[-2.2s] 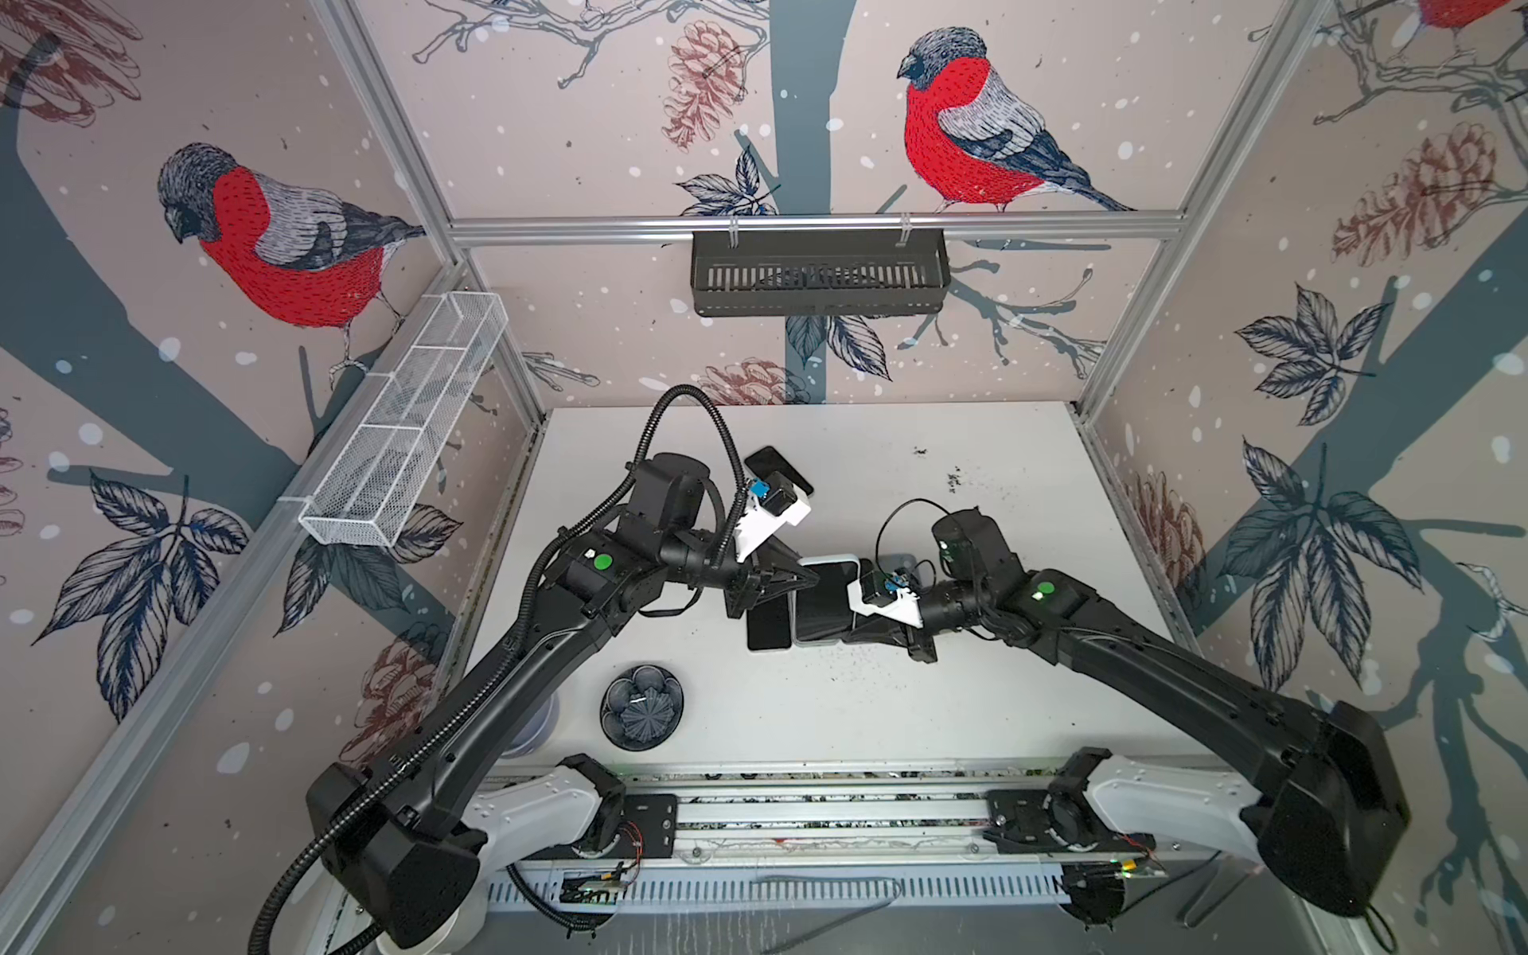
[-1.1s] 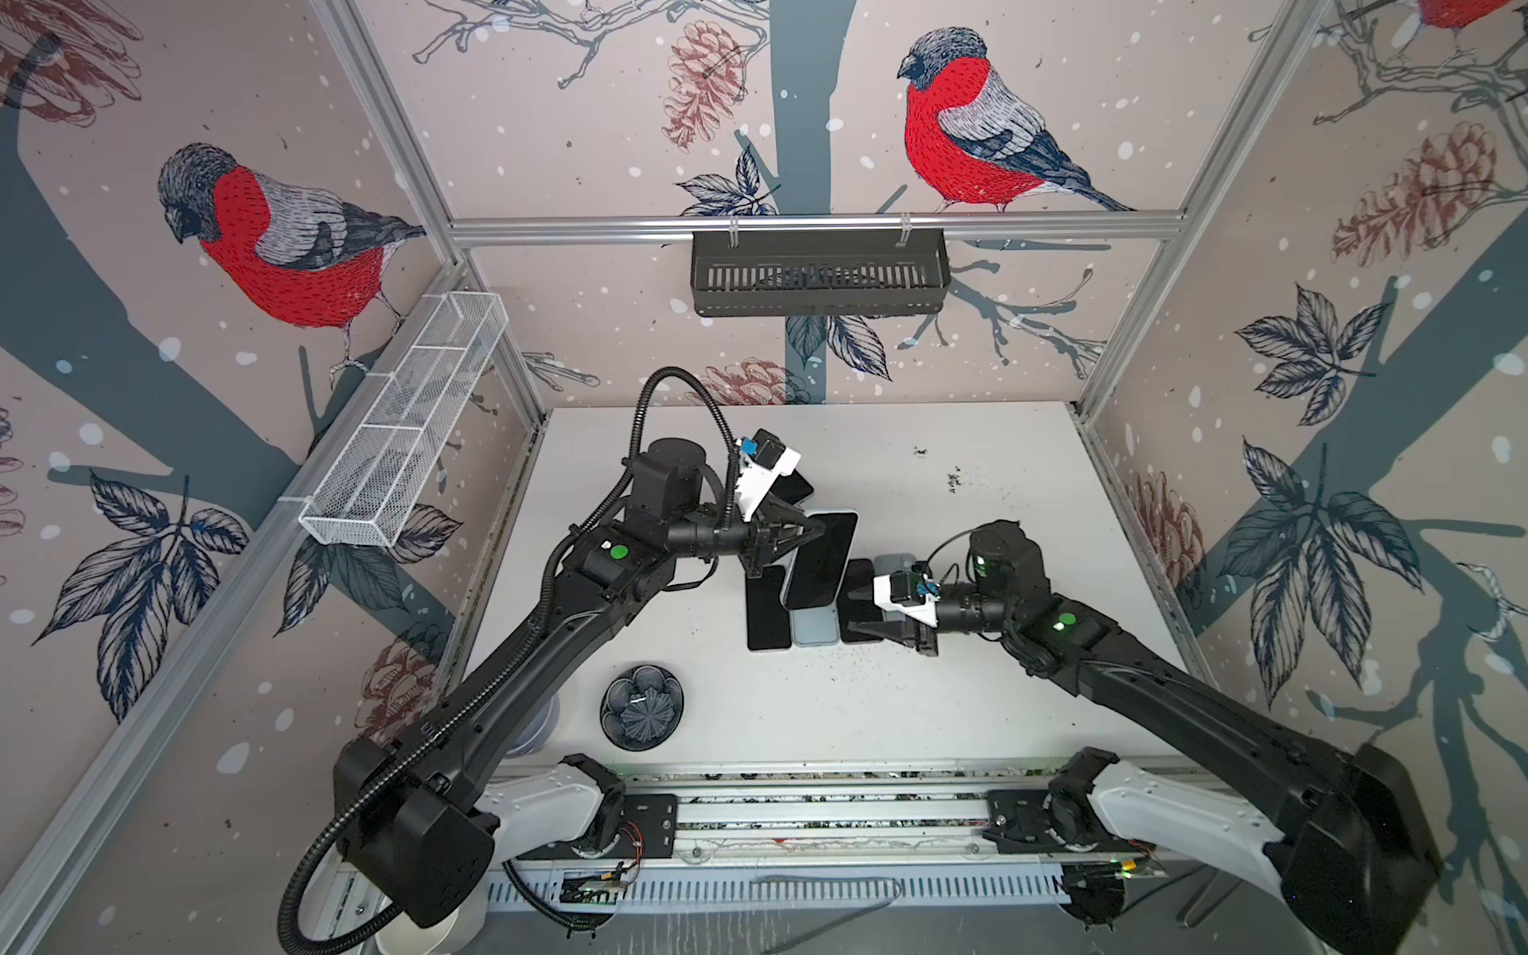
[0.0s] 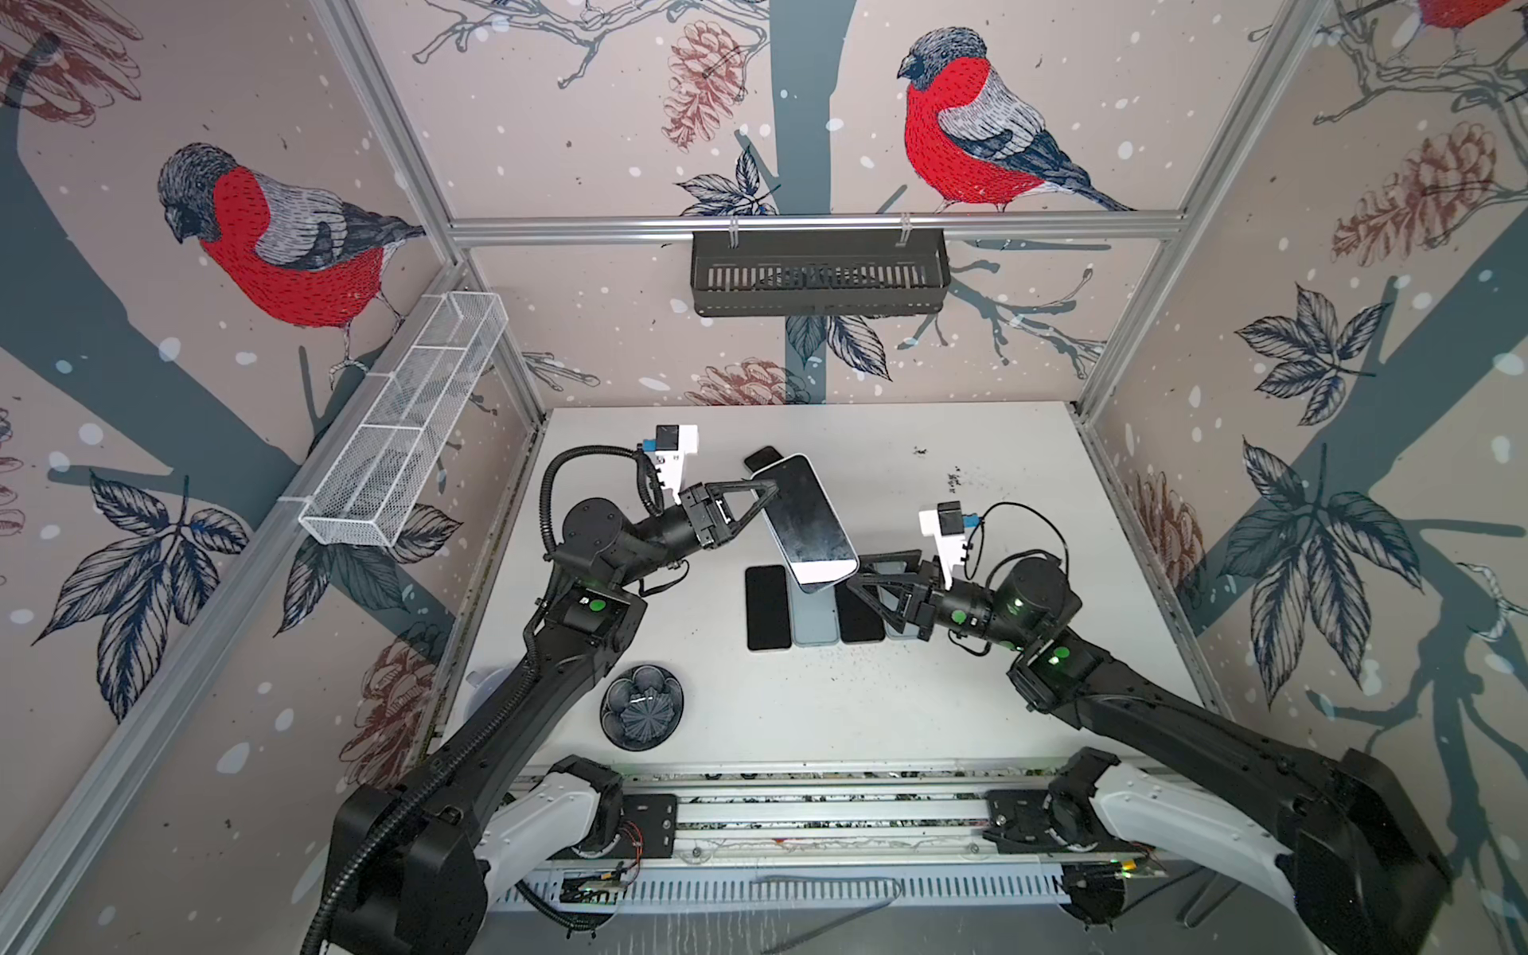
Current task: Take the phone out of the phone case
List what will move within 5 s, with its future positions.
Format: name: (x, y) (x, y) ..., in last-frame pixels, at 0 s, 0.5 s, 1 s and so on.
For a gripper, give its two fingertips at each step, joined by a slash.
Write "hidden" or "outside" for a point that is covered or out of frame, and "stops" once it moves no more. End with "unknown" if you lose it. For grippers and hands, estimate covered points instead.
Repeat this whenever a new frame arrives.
black phone: (805, 520) (807, 525) (808, 525) (816, 527) (823, 536) (832, 550) (837, 559) (843, 563) (851, 566) stops
light blue phone case: (805, 520) (807, 525) (808, 525) (816, 527) (823, 536) (832, 550) (837, 559) (843, 563) (851, 566) stops
robot's left gripper: (775, 485)/(775, 484) (777, 485)/(778, 485) (779, 486)/(779, 485) (789, 487)/(790, 486) (796, 495)/(796, 495) (809, 508)/(810, 508) (816, 515)/(818, 513) (812, 520)/(827, 509) (808, 512)/(851, 524) (832, 578)/(873, 614) (848, 586)/(879, 615)
robot's right gripper: (852, 582)/(857, 564) (863, 579)/(865, 561) (857, 580)/(859, 563) (858, 570)/(861, 556) (865, 589)/(866, 569) (860, 585)/(861, 572) (863, 587)/(863, 587) (866, 587)/(866, 587) stops

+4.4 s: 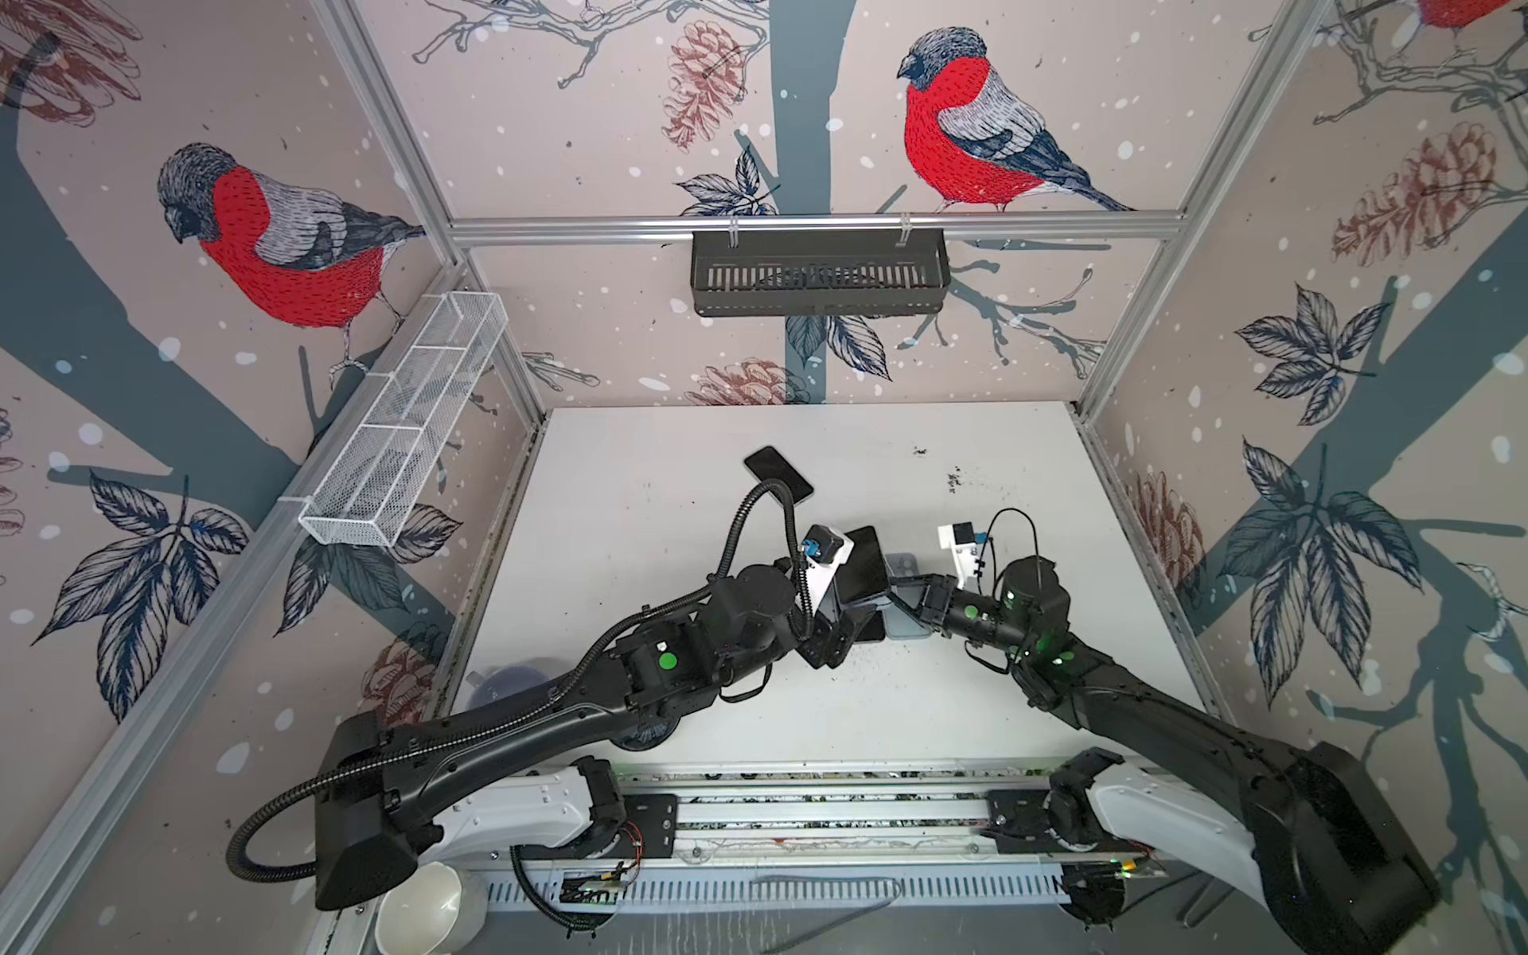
black phone: (857, 568) (859, 571) (861, 574) (849, 572) (815, 562) (782, 552) (761, 544) stops
light blue phone case: (857, 568) (860, 571) (863, 574) (859, 573) (846, 565) (834, 558) (822, 552) (813, 544) (809, 532) (805, 518) (807, 516)
robot's left gripper: (831, 571)/(874, 607) (845, 584)/(878, 616) (854, 588)/(873, 606) (852, 588)/(864, 598) (852, 588)/(857, 592) (803, 555)/(809, 558) (741, 540)/(745, 544) (757, 543)/(759, 547) stops
robot's right gripper: (880, 584)/(881, 585) (875, 589)/(875, 589) (876, 592)/(877, 592) (876, 594)/(876, 595) (876, 596)/(876, 596) (872, 590)/(873, 590) (836, 563)/(837, 564) (831, 557)/(832, 558) (823, 546)/(824, 547) (824, 530)/(825, 531) (826, 526)/(827, 527)

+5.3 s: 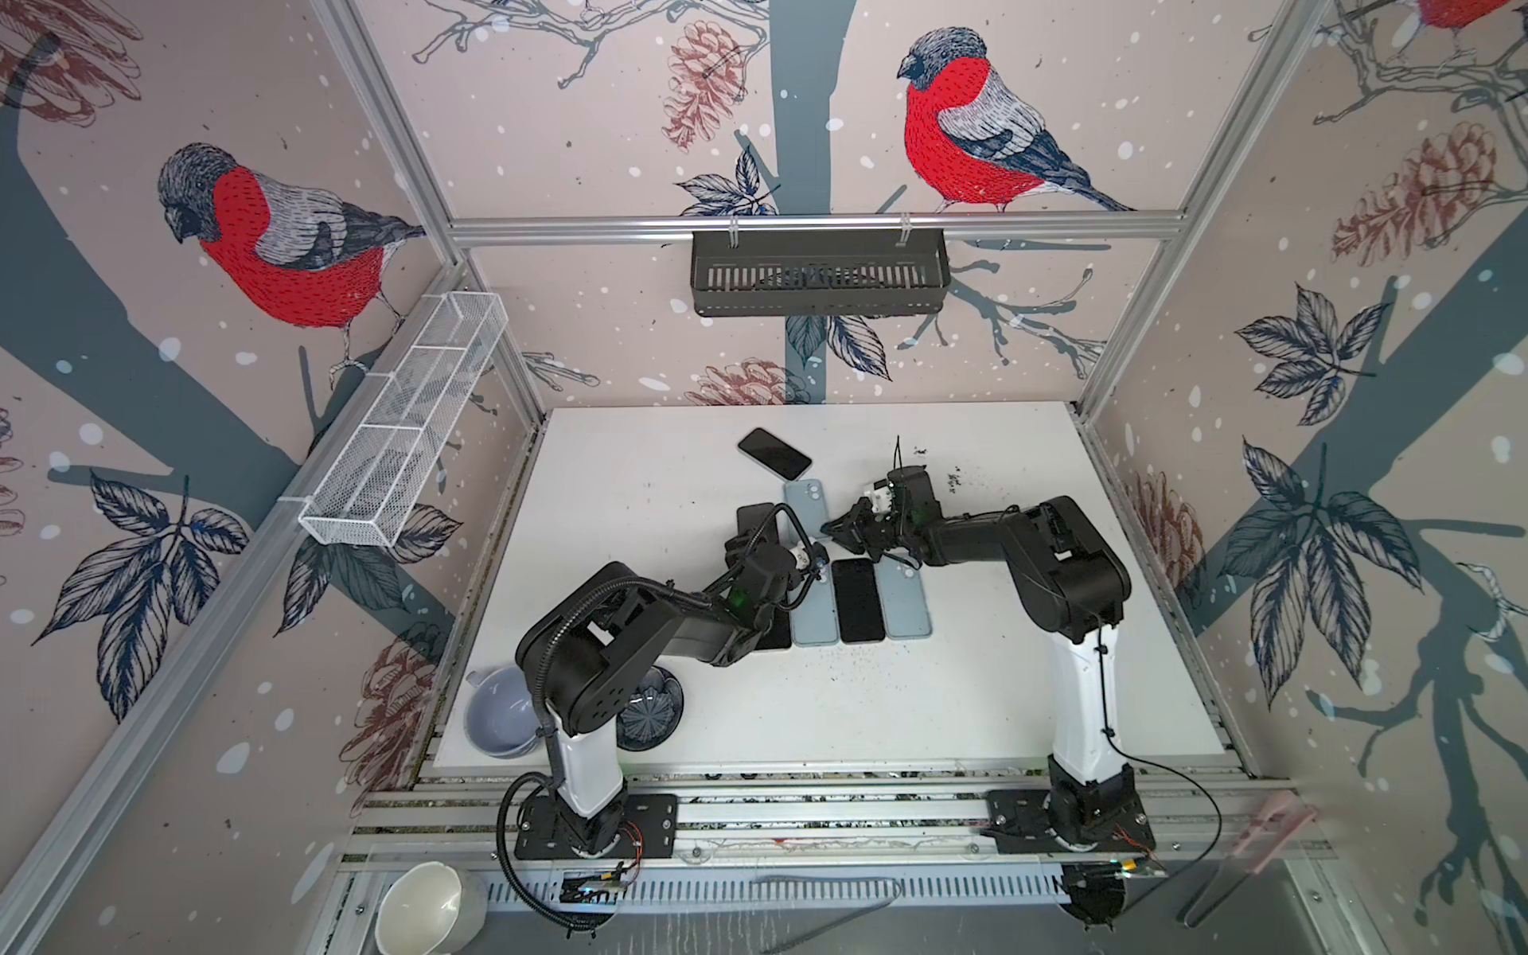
robot's left gripper: (751, 528)/(763, 560) (742, 516)/(768, 560) (739, 520)/(771, 562) (731, 522)/(767, 558) (755, 564)/(756, 565) (755, 582)/(757, 583) (751, 581)/(752, 582) (752, 569)/(754, 570) (749, 558)/(766, 573) (747, 573)/(762, 586) (736, 557)/(749, 568)
robot's right gripper: (826, 526)/(827, 529) (820, 523)/(827, 533) (822, 525)/(834, 537) (823, 526)/(836, 537) (824, 517)/(849, 533) (826, 508)/(857, 520) (829, 510)/(861, 520) (835, 517)/(867, 527) (848, 519)/(879, 530) stops

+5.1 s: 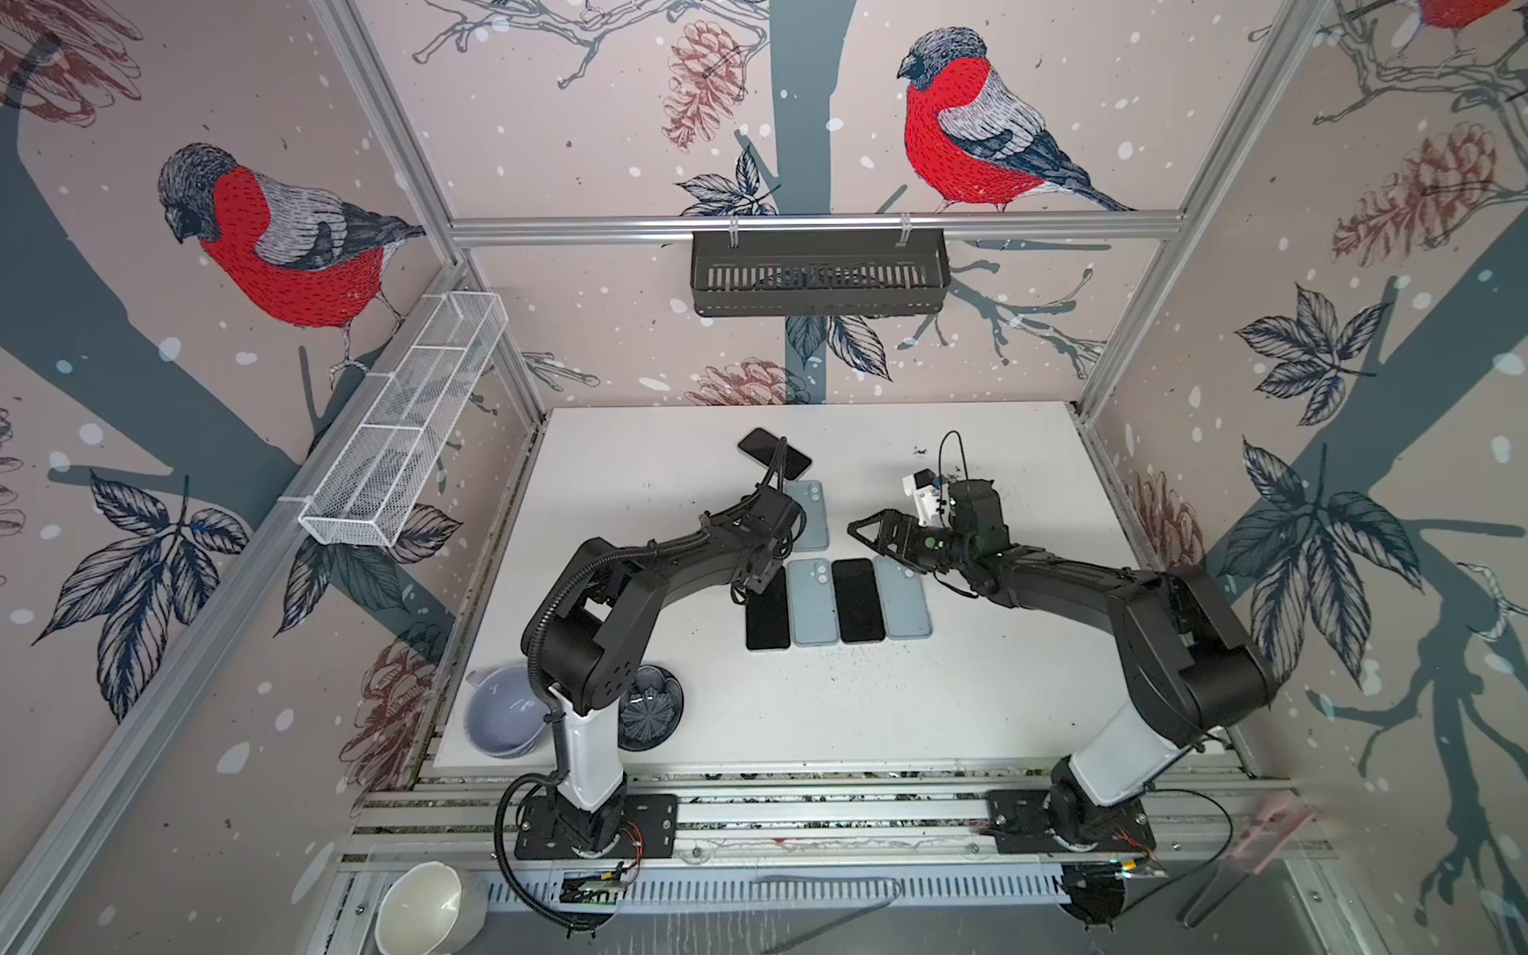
black phone in a pale case: (773, 454) (773, 454) (773, 454) (773, 454) (773, 454) (773, 453) (771, 452) (777, 451) (790, 449) (826, 461) (855, 477)
robot's left gripper: (735, 553)/(749, 564) (732, 519)/(765, 537) (693, 490)/(753, 507) (689, 484)/(752, 497) (695, 493)/(756, 505) (692, 496)/(747, 490) (706, 495)/(750, 479) (718, 494)/(759, 479) (720, 497)/(760, 483) (725, 499)/(764, 484) (777, 501)/(810, 484)
robot's right gripper: (853, 527)/(879, 541) (835, 512)/(865, 524) (805, 500)/(846, 501) (792, 479)/(835, 464) (791, 477)/(830, 459) (784, 471)/(821, 453) (780, 473)/(815, 454) (782, 472)/(808, 456) (800, 467)/(828, 454) (833, 479)/(863, 468) (859, 488)/(891, 479)

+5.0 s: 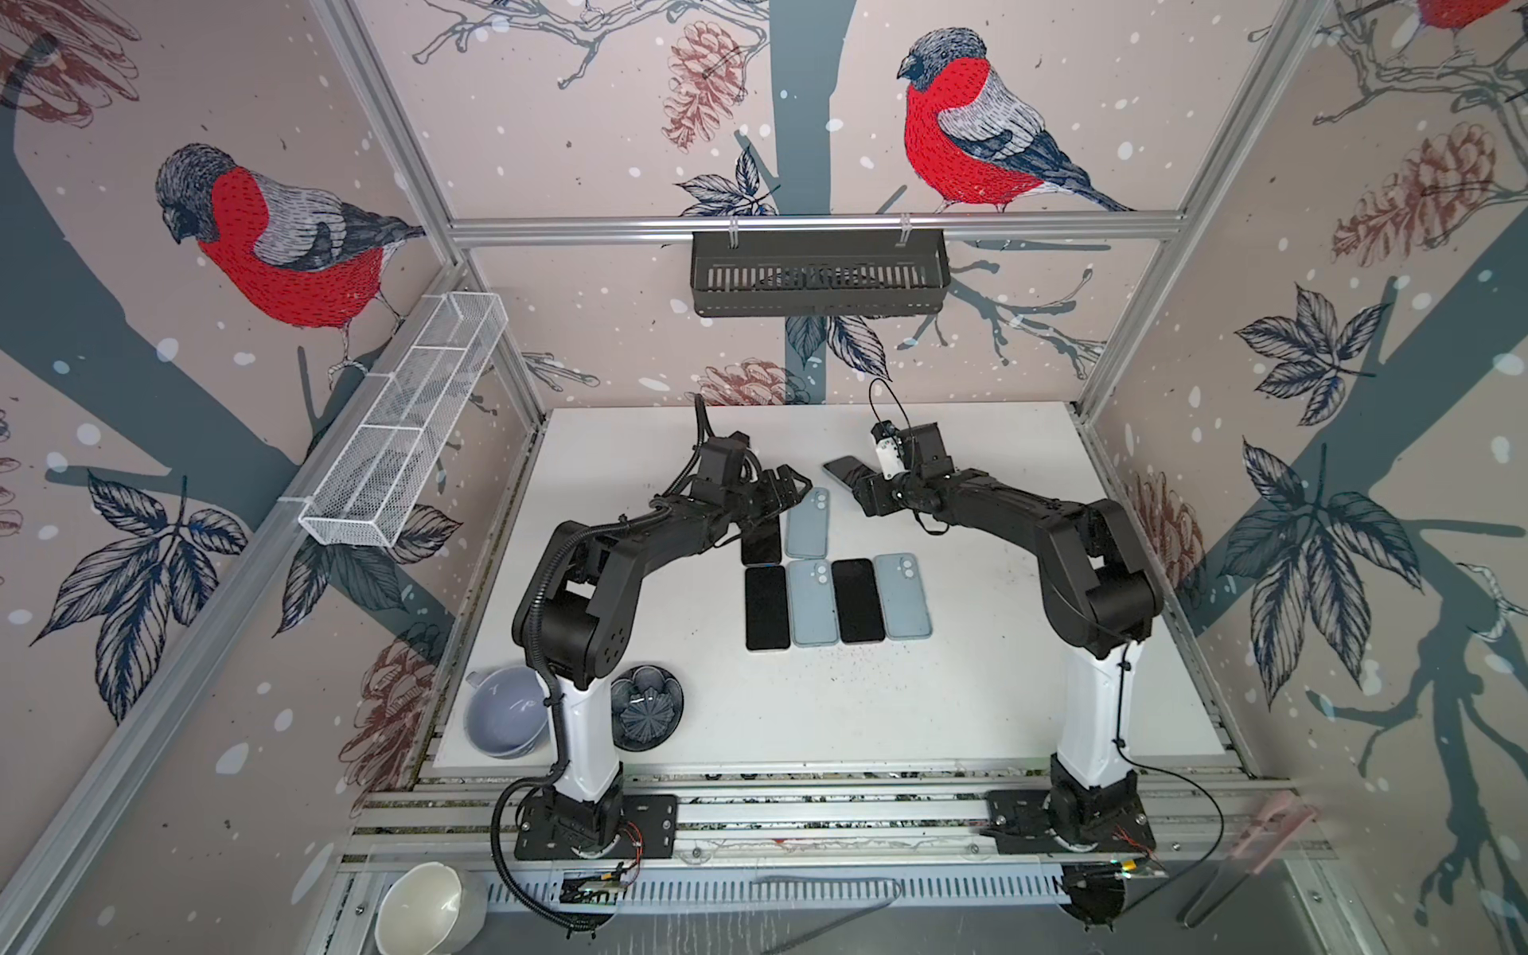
black phone in a pale case: (855, 477) (852, 488) (850, 499) (845, 499) (857, 482) (817, 470) (839, 504) (843, 520) (842, 529) (837, 537) (824, 540)
robot's left gripper: (778, 501)/(810, 484) (825, 521)/(849, 497) (839, 526)/(854, 498) (852, 506)/(855, 500) (851, 484)/(853, 481) (811, 480)/(814, 478) (835, 516)/(838, 517) (838, 524)/(840, 525) (822, 519)/(835, 523) (825, 514)/(831, 514) (805, 518)/(806, 518)
robot's right gripper: (859, 488)/(891, 479) (864, 499)/(896, 492) (861, 508)/(893, 501) (856, 514)/(888, 507) (858, 509)/(897, 499) (878, 547)/(897, 533) (864, 557)/(865, 547) (865, 548)/(864, 546) (871, 559)/(870, 558) (873, 568)/(873, 567) (889, 609)/(882, 581)

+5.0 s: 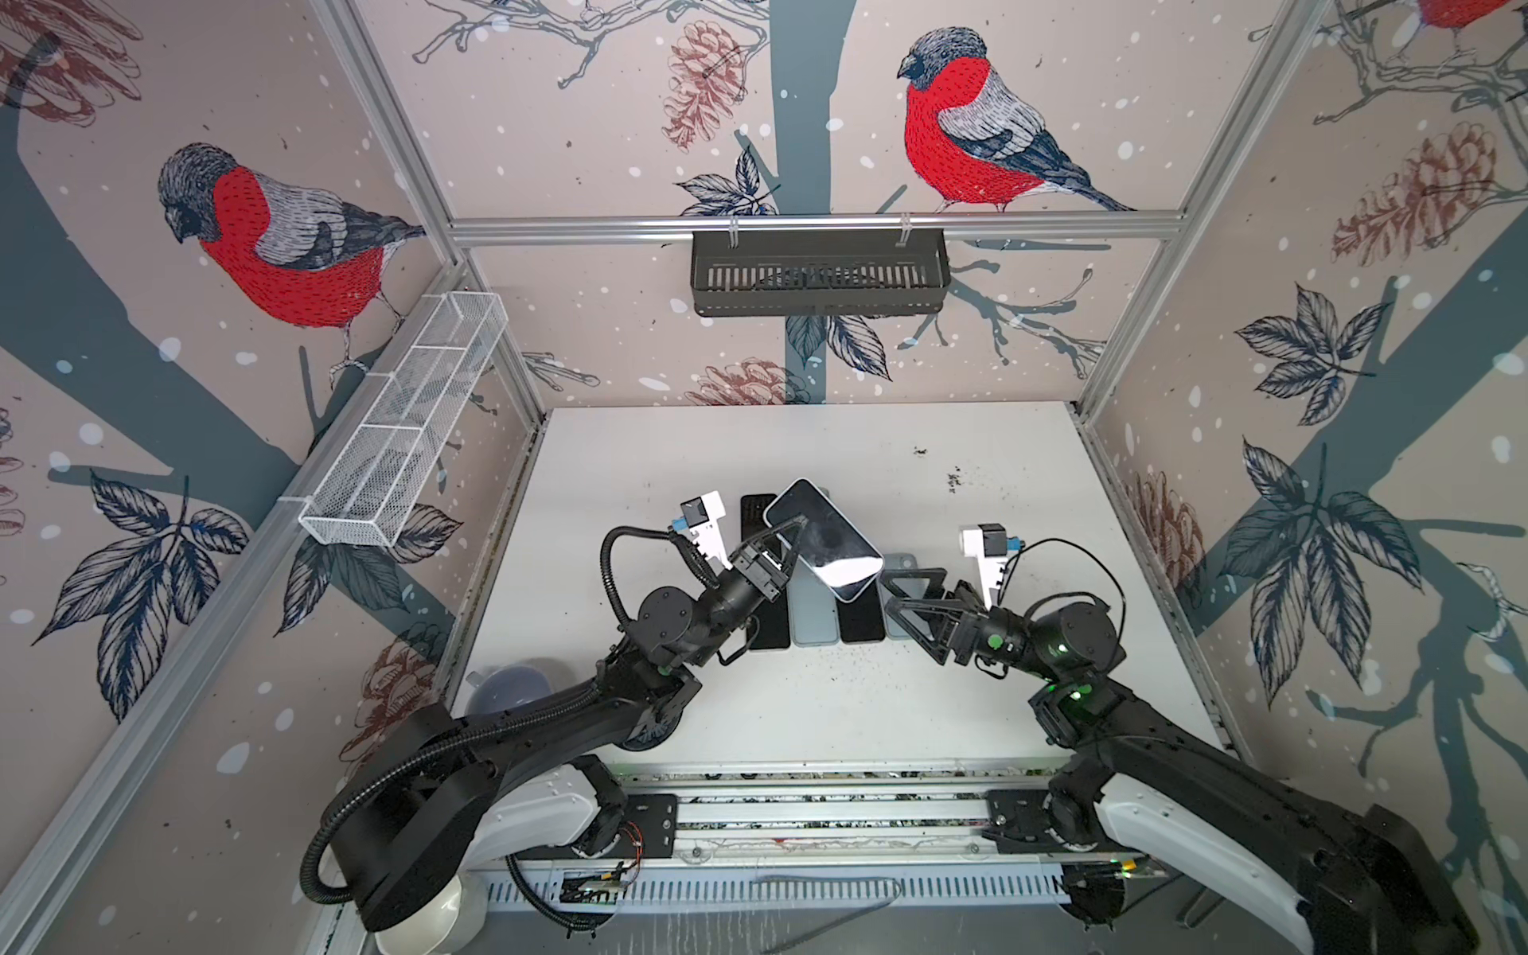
black phone in a pale case: (824, 540) (821, 559) (824, 559) (820, 557) (821, 552) (805, 518) (802, 480) (814, 513) (817, 552) stops
robot's left gripper: (804, 518)/(806, 518) (797, 541)/(798, 539) (801, 548)/(802, 546) (796, 547)/(796, 545) (799, 541)/(799, 539) (781, 502)/(781, 499) (785, 459)/(787, 457) (813, 487)/(817, 490) (820, 525)/(822, 530) stops
robot's right gripper: (889, 609)/(882, 581) (868, 623)/(866, 596) (854, 617)/(849, 602) (848, 613)/(847, 609) (850, 608)/(849, 606) (873, 550)/(873, 550) (889, 560)/(924, 528) (863, 591)/(881, 548) (850, 605)/(855, 564) (837, 611)/(837, 577) (834, 604)/(833, 597)

